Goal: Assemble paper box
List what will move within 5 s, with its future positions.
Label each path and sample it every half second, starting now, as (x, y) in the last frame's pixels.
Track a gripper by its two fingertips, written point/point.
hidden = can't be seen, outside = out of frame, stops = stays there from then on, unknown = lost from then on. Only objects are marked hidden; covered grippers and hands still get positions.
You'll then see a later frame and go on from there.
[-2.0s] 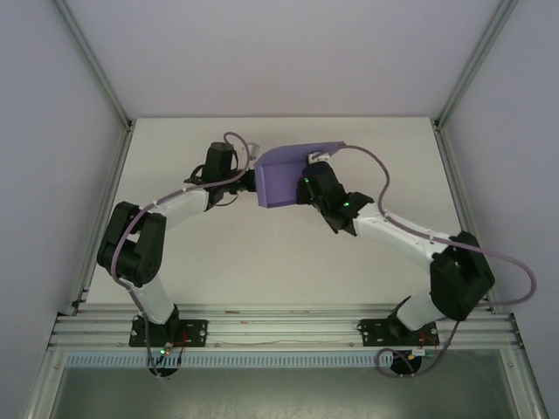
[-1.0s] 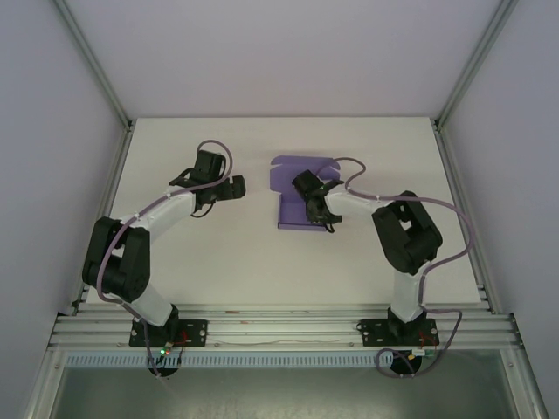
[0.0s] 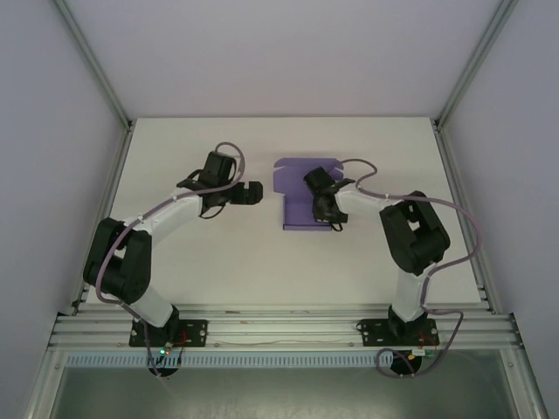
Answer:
purple paper box: (307, 192) (307, 184) (299, 170) (299, 167) (310, 165) (302, 168) (297, 174) (291, 181) (290, 182) stops
left gripper: (262, 189)/(262, 196) (284, 192)/(284, 199) (282, 188)/(277, 192) (284, 189)/(278, 192) (287, 186)/(280, 189) (285, 189)/(278, 192) (280, 196)/(273, 198) (276, 203)/(269, 203) (270, 186)/(265, 190) (265, 170)/(260, 177) (261, 160)/(258, 168)
right gripper: (321, 217)/(329, 218) (321, 213)/(328, 214) (309, 198)/(316, 202) (308, 196)/(315, 200) (302, 189)/(309, 194) (311, 191)/(316, 196) (311, 190)/(313, 196) (311, 189)/(309, 196) (310, 178)/(311, 186) (309, 167)/(312, 176) (308, 160)/(312, 170)

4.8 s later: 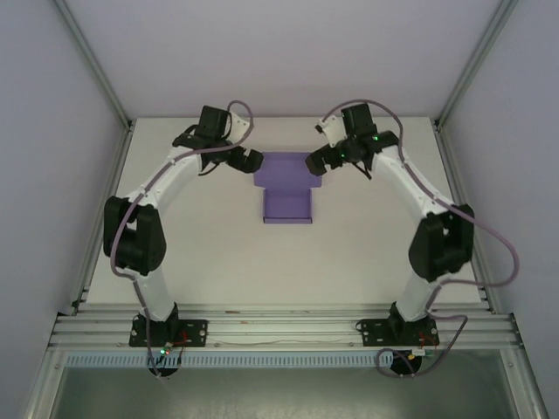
purple paper box: (287, 185) (287, 182) (286, 178) (285, 175) (288, 174) (285, 177) (282, 184) (278, 192) stops
left gripper: (261, 161)/(258, 168) (261, 160)/(258, 168) (261, 159)/(258, 167) (261, 158)/(259, 166) (270, 159)/(269, 166) (271, 166)/(270, 173) (272, 174)/(271, 181) (270, 170)/(269, 177) (262, 168)/(262, 174) (263, 179)/(264, 185) (264, 183)/(264, 189)
right gripper: (308, 161)/(313, 170) (307, 159)/(311, 169) (305, 158)/(309, 167) (304, 156)/(307, 166) (298, 156)/(300, 164) (297, 173)/(298, 181) (296, 187)/(297, 195) (292, 198)/(293, 206) (288, 207)/(290, 215) (289, 215)/(293, 224) (294, 195)/(295, 203)

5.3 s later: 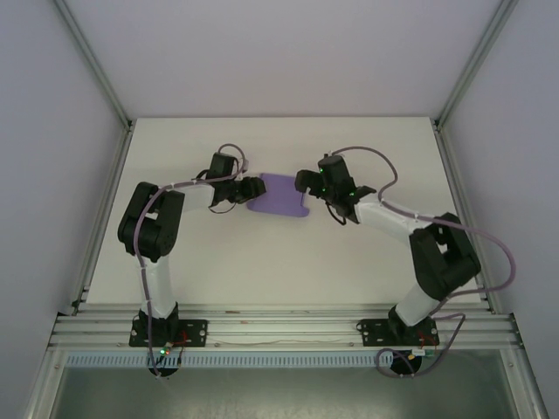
purple paper box: (279, 195) (279, 196) (278, 196) (279, 191) (280, 186) (285, 208) (285, 209) (285, 208) (287, 211) (288, 214) (289, 216)
left gripper: (264, 184)/(264, 190) (259, 187)/(258, 195) (256, 190)/(250, 203) (259, 182)/(255, 192) (263, 173)/(260, 182) (259, 188)/(274, 228) (266, 201)/(272, 231) (266, 200)/(270, 227) (268, 203)/(270, 227) (270, 206)/(269, 228) (272, 209)/(269, 228)
right gripper: (297, 178)/(297, 186) (292, 188)/(306, 201) (290, 187)/(307, 205) (291, 182)/(310, 199) (292, 178)/(313, 192) (300, 193)/(313, 210) (298, 194)/(310, 213) (297, 194)/(309, 214) (321, 176)/(328, 191) (345, 157)/(348, 167) (345, 161)/(347, 169)

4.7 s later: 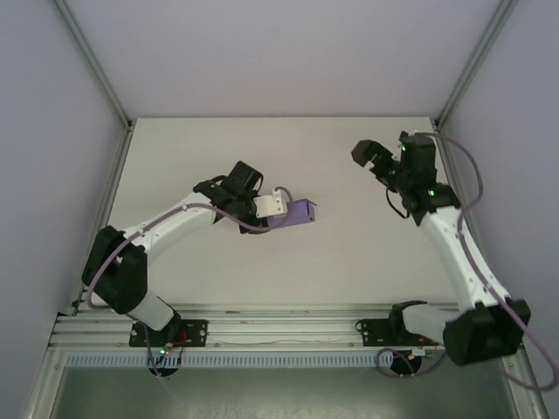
left gripper: (271, 208)/(269, 228) (272, 210)/(270, 228) (273, 211)/(270, 228) (274, 213)/(271, 228) (275, 212)/(272, 227) (278, 215)/(274, 229) (281, 218)/(277, 230) (278, 212)/(273, 220) (264, 205)/(259, 215) (266, 200)/(261, 210) (266, 196)/(262, 206)
right gripper: (355, 150)/(355, 158) (339, 168)/(341, 176) (323, 186)/(327, 194) (311, 200)/(316, 209) (313, 202)/(316, 212) (313, 204)/(316, 217) (313, 207)/(315, 222) (312, 206)/(313, 221) (311, 205)/(312, 220) (310, 205)/(310, 220) (308, 208)/(308, 223)

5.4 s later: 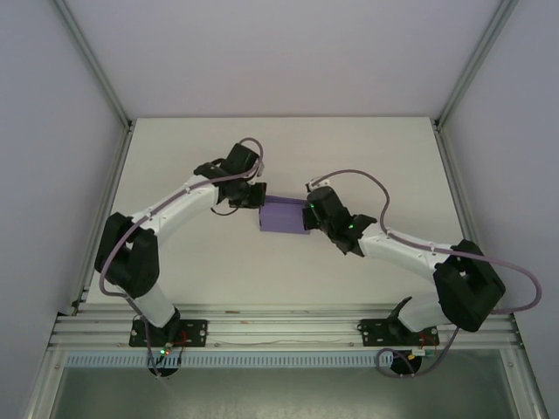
left gripper: (265, 194)/(263, 204) (266, 207)/(264, 217) (269, 209)/(266, 219) (270, 211)/(266, 222) (273, 206)/(270, 216) (275, 202)/(274, 211) (270, 210)/(268, 218) (270, 211)/(269, 219) (275, 206)/(274, 214) (266, 194)/(265, 203) (243, 191)/(243, 199)
right gripper: (306, 211)/(306, 225) (309, 208)/(308, 230) (300, 215)/(301, 223) (308, 210)/(309, 219) (311, 209)/(313, 218) (311, 210)/(313, 219) (312, 212)/(313, 222) (312, 213)/(313, 223) (306, 209)/(307, 218) (296, 213)/(300, 220) (291, 227)/(299, 230)

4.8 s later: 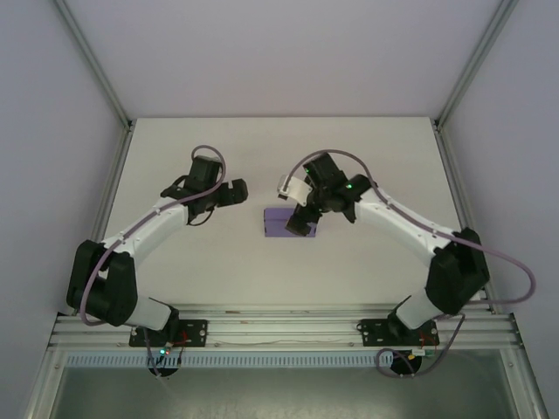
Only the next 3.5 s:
purple paper box: (290, 222) (290, 220) hidden (296, 198) stops
left gripper: (246, 187)/(246, 195) (238, 197)/(238, 205) (233, 196)/(234, 204) (232, 199)/(233, 207) (234, 196)/(234, 204) (235, 192)/(235, 201) (198, 198)/(218, 199) (148, 206)/(195, 197)
right gripper: (292, 227)/(300, 231) (291, 227)/(299, 229) (289, 216)/(297, 217) (291, 209)/(298, 210) (314, 192)/(318, 197) (337, 175)/(338, 183) (360, 180)/(380, 192) (378, 195)/(425, 212)

